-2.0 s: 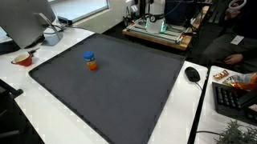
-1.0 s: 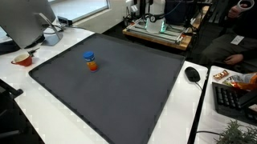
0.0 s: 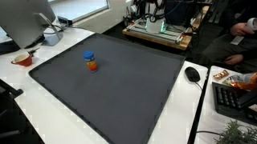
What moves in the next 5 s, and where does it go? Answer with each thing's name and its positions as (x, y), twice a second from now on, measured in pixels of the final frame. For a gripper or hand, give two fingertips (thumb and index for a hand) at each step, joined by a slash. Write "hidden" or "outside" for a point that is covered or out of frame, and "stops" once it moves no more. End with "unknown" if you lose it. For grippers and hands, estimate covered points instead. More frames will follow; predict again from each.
hand on the left: (249, 28)/(248, 34) (246, 38)/(246, 45) (245, 30)/(244, 38) (244, 18)/(240, 26) (241, 13)/(236, 21) (234, 19)/(229, 26) (235, 15)/(230, 22) (234, 16)/(229, 22) (230, 22)/(225, 29) (226, 25)/(221, 32) (222, 27)/(217, 34)
gripper: (137, 13)/(152, 16) (134, 25)/(146, 27) (129, 36)/(139, 37) (118, 44)/(129, 44) (118, 45)/(129, 45) (113, 51)/(123, 48) (108, 54)/(115, 47) (108, 55)/(115, 48) (106, 60)/(112, 51) (101, 65)/(106, 55) (97, 70)/(103, 60)

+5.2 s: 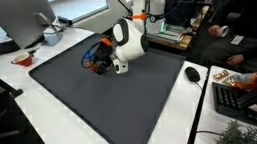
orange canister with blue lid: (91, 62) (91, 62) (91, 62) (90, 61) (88, 60) (85, 58) (85, 58) (85, 58) (85, 59) (87, 60) (89, 61)
hand on the left: (220, 28)/(216, 35) (219, 28)/(215, 35) (220, 27)/(216, 34) (221, 23)/(217, 31) (221, 20)/(217, 27) (221, 20)/(217, 27) (222, 19)/(218, 27) (223, 18)/(218, 27) (222, 20)/(218, 27) (222, 22)/(218, 29) (225, 19)/(221, 25)
gripper: (95, 71)/(100, 61) (91, 72)/(97, 62) (90, 71)/(95, 64) (90, 70)/(94, 64) (88, 69)/(92, 63) (86, 68)/(90, 62) (86, 68)/(90, 62) (86, 68)/(90, 62) (86, 68)/(91, 62) (88, 69)/(92, 63) (89, 70)/(93, 64)

